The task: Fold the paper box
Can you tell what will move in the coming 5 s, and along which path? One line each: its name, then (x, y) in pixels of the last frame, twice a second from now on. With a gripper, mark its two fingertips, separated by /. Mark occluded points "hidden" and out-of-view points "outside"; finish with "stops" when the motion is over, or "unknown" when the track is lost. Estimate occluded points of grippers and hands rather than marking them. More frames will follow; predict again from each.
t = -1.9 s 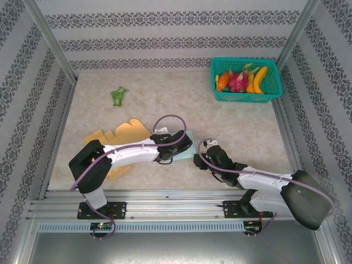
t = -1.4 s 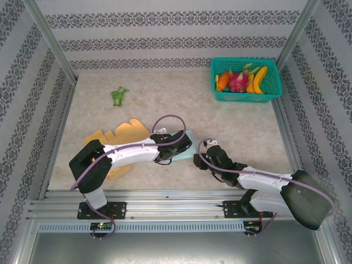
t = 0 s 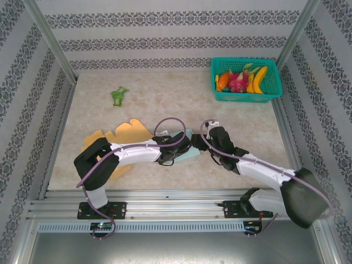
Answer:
robot's left gripper: (164, 156)/(181, 147) (161, 156)/(178, 148) (159, 156)/(176, 148) (158, 158)/(175, 149) (158, 162)/(174, 151) (154, 160)/(170, 148) (152, 164)/(166, 149) (157, 163)/(170, 148) (158, 161)/(170, 148) (159, 159)/(170, 147) (159, 158)/(170, 146)
robot's right gripper: (193, 137)/(202, 137) (187, 138)/(194, 138) (187, 142)/(193, 142) stops

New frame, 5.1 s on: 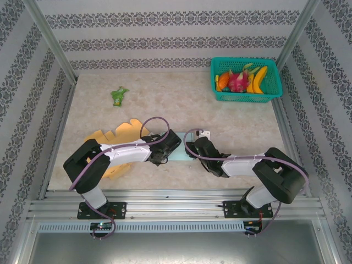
robot's right gripper: (188, 144)/(194, 144) (190, 144)/(198, 144) (193, 154)/(201, 154) (189, 157)/(195, 156) (188, 156)/(193, 156) (187, 157)/(195, 156) (188, 158)/(193, 158) (186, 157)/(191, 156) (187, 157)/(191, 156) (187, 155)/(191, 155) (187, 153)/(191, 152)

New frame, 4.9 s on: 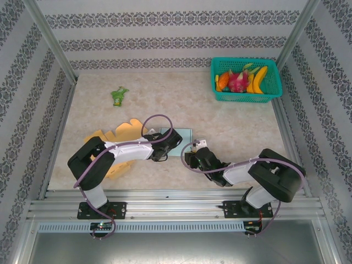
light blue paper box: (176, 142) (177, 141) (178, 139) (179, 138) (179, 137) (180, 135) (180, 135) (180, 135) (180, 135) (179, 137) (177, 139)
robot's left gripper: (158, 153)/(170, 142) (158, 151)/(169, 141) (160, 149)/(172, 140) (161, 147)/(173, 138) (161, 147)/(174, 138) (162, 146)/(174, 137) (162, 145)/(175, 137) (162, 146)/(175, 137) (163, 145)/(175, 137) (160, 149)/(176, 141) (159, 139)/(176, 137)
robot's right gripper: (187, 154)/(191, 153) (187, 152)/(191, 151) (190, 150)/(194, 149) (191, 147)/(195, 146) (193, 145)/(197, 145) (192, 144)/(196, 143) (194, 144)/(198, 144) (196, 146)/(199, 146) (192, 142)/(193, 143) (196, 139)/(197, 139) (199, 140)/(199, 140)

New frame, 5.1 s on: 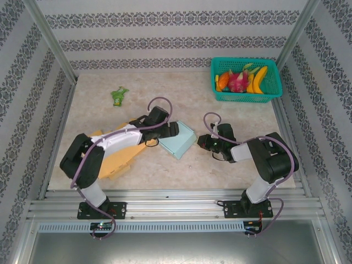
robot's left gripper: (158, 133)/(175, 130) (168, 130)/(182, 130) (174, 130)/(186, 131) (177, 130)/(188, 132) (174, 133)/(187, 133) (164, 140)/(178, 139) (166, 146)/(180, 146) (169, 149)/(182, 149) (167, 148)/(180, 147) (165, 148)/(179, 147) (163, 134)/(177, 133)
robot's right gripper: (198, 141)/(198, 141) (196, 140)/(196, 140) (195, 140)/(195, 140) (195, 140)/(195, 140) (198, 140)/(198, 140) (199, 152)/(199, 152) (192, 160)/(192, 160) (188, 160)/(188, 160) (184, 158)/(184, 158) (188, 157)/(188, 157) (202, 144)/(202, 144)

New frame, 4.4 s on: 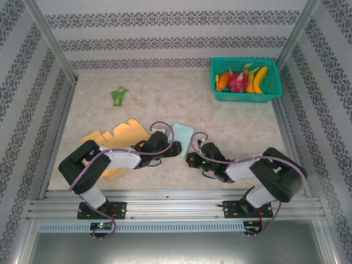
robot's left gripper: (165, 148)/(179, 147) (161, 138)/(175, 137) (170, 132)/(184, 132) (172, 131)/(185, 131) (176, 130)/(188, 131) (179, 128)/(192, 129) (179, 126)/(192, 127) (175, 124)/(189, 125) (157, 141)/(172, 139) (161, 150)/(175, 148) (168, 146)/(181, 144)
robot's right gripper: (187, 158)/(187, 158) (201, 149)/(201, 149) (199, 136)/(199, 136) (198, 137)/(198, 137) (196, 136)/(196, 136) (196, 136)/(196, 136) (197, 136)/(197, 136) (201, 135)/(205, 137) (199, 126)/(207, 127) (191, 128)/(200, 128) (190, 129)/(197, 129)

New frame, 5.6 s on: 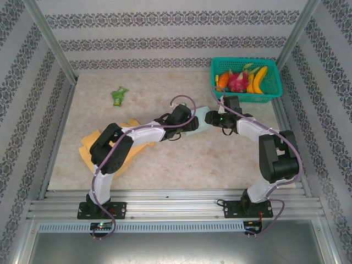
light blue paper box: (197, 121) (208, 116) stops
flat orange box blank: (115, 148) (115, 148) (115, 148) (115, 148) (117, 150) (121, 152) (125, 155) (142, 154) (167, 149) (172, 148) (172, 148)
robot's left gripper: (181, 124)/(195, 123) (192, 114)/(206, 114) (192, 116)/(207, 116) (177, 118)/(193, 119) (136, 143)/(154, 144) (129, 152)/(144, 154) (140, 149)/(142, 149) (177, 153)/(178, 153) (173, 142)/(182, 151) (126, 158)/(140, 157) (124, 166)/(138, 163)
robot's right gripper: (207, 119)/(213, 120) (215, 118)/(222, 120) (216, 116)/(224, 119) (219, 115)/(229, 118) (192, 135)/(201, 133) (185, 143)/(194, 140) (187, 141)/(196, 138) (215, 139)/(224, 137) (222, 141)/(234, 141) (204, 143)/(216, 140) (195, 147)/(207, 143)

